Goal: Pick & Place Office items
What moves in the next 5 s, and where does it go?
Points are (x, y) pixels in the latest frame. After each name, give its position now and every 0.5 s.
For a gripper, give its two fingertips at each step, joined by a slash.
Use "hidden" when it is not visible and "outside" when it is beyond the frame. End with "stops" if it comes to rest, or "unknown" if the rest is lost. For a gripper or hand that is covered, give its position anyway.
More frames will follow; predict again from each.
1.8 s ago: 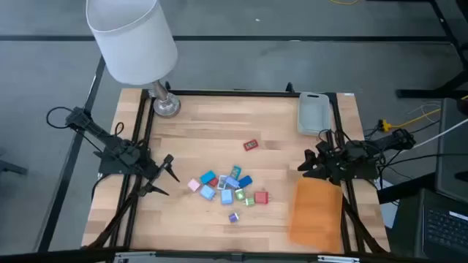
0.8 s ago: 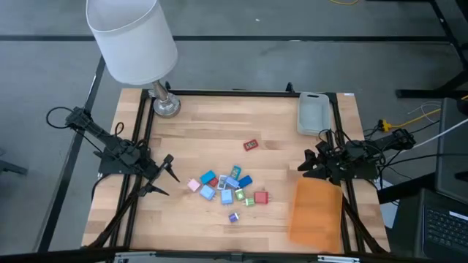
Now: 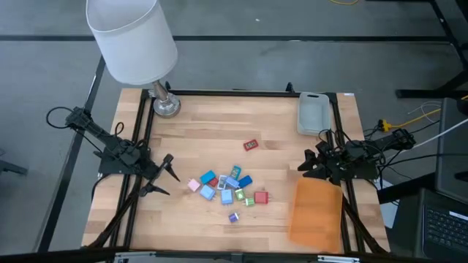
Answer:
robot's left gripper: (181, 182)/(172, 194) (176, 189)/(167, 199) (178, 186)/(168, 198) (174, 183)/(163, 196) (185, 159)/(180, 173) (187, 142)/(188, 155) (194, 139)/(196, 152) (216, 134)/(218, 148) (218, 130)/(221, 142) (217, 137)/(218, 150) (214, 141)/(214, 154)
robot's right gripper: (303, 176)/(297, 170) (300, 167)/(295, 160) (298, 152)/(295, 147) (301, 136)/(302, 130) (302, 131)/(305, 126) (302, 138)/(302, 130) (300, 139)/(301, 130) (289, 138)/(291, 128) (263, 138)/(268, 128) (256, 142)/(260, 131) (256, 145)/(259, 134)

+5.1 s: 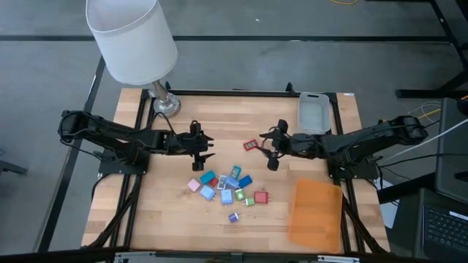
robot's right gripper: (255, 146)/(258, 136) (245, 141)/(244, 131) (256, 140)/(254, 130) (254, 146)/(251, 135) (251, 151)/(248, 140) (248, 151)/(246, 140) (248, 154)/(246, 144) (247, 152)/(245, 145) (240, 141)/(239, 135) (252, 105)/(254, 98) (291, 100)/(295, 95)

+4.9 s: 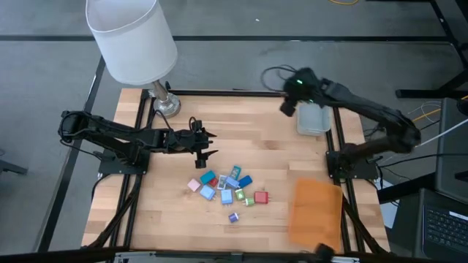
robot's left gripper: (217, 137)/(218, 150) (219, 137)/(220, 151) (219, 137)/(220, 151) (220, 137)/(221, 151) (223, 143)/(225, 156) (211, 155)/(215, 166) (203, 164)/(209, 175) (205, 168)/(210, 180) (203, 172)/(207, 183) (202, 173)/(205, 180) (205, 169)/(208, 176)
robot's right gripper: (284, 97)/(288, 91) (310, 106)/(316, 103) (307, 110)/(317, 105) (287, 110)/(294, 104) (269, 134)/(271, 125) (268, 138)/(270, 127) stops

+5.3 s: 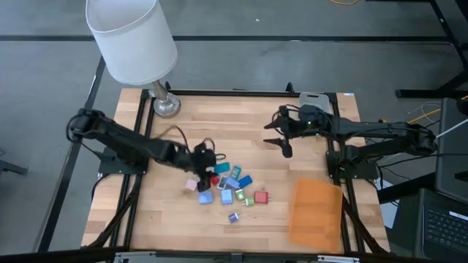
teal eraser: (222, 168) (230, 151) (233, 150) (232, 152) (231, 153) (232, 153) (233, 152) (234, 151) (245, 137) (260, 116) hidden
robot's left gripper: (219, 167)/(220, 174) (229, 153)/(226, 159) (232, 155)/(229, 159) (229, 157)/(226, 161) (229, 156)/(226, 161) (230, 156)/(227, 161) (231, 156)/(228, 161) (232, 156)/(228, 162) (231, 135)/(228, 146) (229, 127)/(228, 138) (230, 129)/(228, 141)
robot's right gripper: (263, 141)/(262, 129) (252, 150)/(251, 137) (240, 155)/(237, 143) (235, 156)/(232, 145) (236, 160)/(232, 148) (236, 160)/(232, 148) (235, 158)/(233, 149) (234, 155)/(233, 151) (242, 141)/(241, 138) (280, 100)/(282, 98) (306, 106)/(308, 104)

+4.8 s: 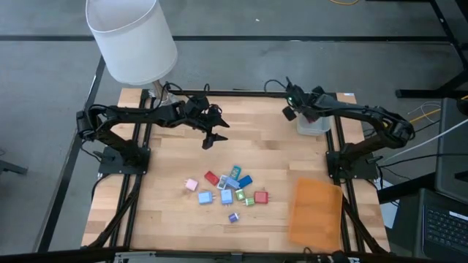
red eraser: (212, 178) (212, 178) (212, 178) (212, 178) (212, 179) (213, 180) (213, 181) (213, 181) (214, 180) (222, 154) (219, 146)
robot's left gripper: (230, 128)/(228, 140) (230, 130)/(228, 141) (230, 130)/(228, 141) (215, 149)/(211, 160) (212, 165)/(207, 176) (214, 169)/(209, 179) (217, 169)/(211, 180) (214, 171)/(209, 182) (215, 172)/(212, 179) (219, 160)/(217, 167) (219, 138)/(217, 143)
robot's right gripper: (300, 102)/(302, 100) (308, 104)/(310, 103) (302, 107)/(313, 102) (283, 105)/(293, 99) (270, 113)/(278, 105) (269, 115)/(277, 107) (269, 116)/(276, 107) (268, 116)/(276, 108) (268, 116)/(276, 108) (262, 120)/(266, 109) (250, 140)/(251, 125)

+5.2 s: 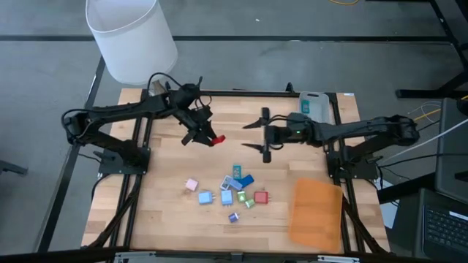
red eraser: (217, 140) (218, 146) (220, 147) (224, 148) (227, 149) (228, 150) (237, 148) hidden hidden hidden (315, 117)
robot's left gripper: (217, 142)/(214, 146) (218, 147)/(214, 151) (220, 153)/(216, 157) (227, 149)/(223, 153) (227, 150)/(223, 155) (227, 151)/(222, 156) (224, 125)/(222, 138) (223, 121)/(222, 133) (225, 123)/(224, 135) (226, 123)/(225, 135) (226, 128)/(225, 140)
robot's right gripper: (241, 144)/(240, 129) (228, 153)/(225, 139) (227, 154)/(224, 140) (229, 159)/(225, 146) (228, 157)/(225, 146) (227, 153)/(226, 149) (237, 148)/(236, 145) (274, 105)/(277, 103) (306, 103)/(308, 103) (316, 106)/(318, 105) (307, 106)/(318, 104)

